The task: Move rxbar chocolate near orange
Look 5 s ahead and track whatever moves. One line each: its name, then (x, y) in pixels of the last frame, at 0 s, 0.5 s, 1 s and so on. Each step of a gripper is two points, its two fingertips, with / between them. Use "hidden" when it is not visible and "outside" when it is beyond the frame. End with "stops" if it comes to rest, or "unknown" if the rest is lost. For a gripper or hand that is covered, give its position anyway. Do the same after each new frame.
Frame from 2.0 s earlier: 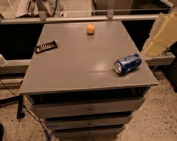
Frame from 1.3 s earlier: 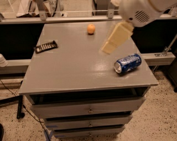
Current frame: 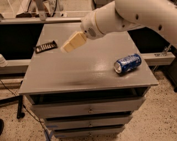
robot gripper with yellow fingers: (62, 50)/(82, 20) (55, 50)/(76, 20) (57, 51)/(77, 21) (73, 55)/(89, 22) (92, 58)/(103, 22) (96, 59)/(106, 24) (88, 59)/(100, 27) (75, 57)/(88, 29) (61, 55)/(76, 30) (49, 54)/(66, 33) (40, 55)/(58, 36)

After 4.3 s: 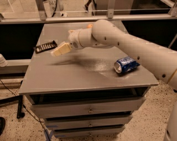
black rxbar chocolate bar: (46, 47) (46, 47) (46, 47) (42, 49) (44, 49) (54, 47) (67, 43) (83, 41) (89, 40) (92, 39) (98, 36)
robot gripper with yellow fingers: (53, 54)/(69, 32) (42, 55)/(60, 35) (36, 55)/(53, 38) (39, 50)/(48, 41) (43, 48)/(49, 42) (56, 40)/(57, 38) (67, 35)/(68, 33) (83, 32)/(84, 30) (89, 31)/(90, 29) (92, 30)/(93, 28) (98, 28)/(99, 26)

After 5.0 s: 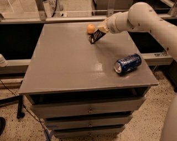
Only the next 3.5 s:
black rxbar chocolate bar: (98, 36) (102, 34) (103, 33) (103, 32) (102, 33) (101, 34) (100, 36) (100, 36)
robot gripper with yellow fingers: (98, 28)/(99, 26) (103, 26)/(104, 24) (104, 25)/(105, 24) (104, 25)/(105, 23) (103, 26)/(105, 23) (101, 29)/(104, 22) (99, 31)/(104, 21) (100, 34)/(111, 14)

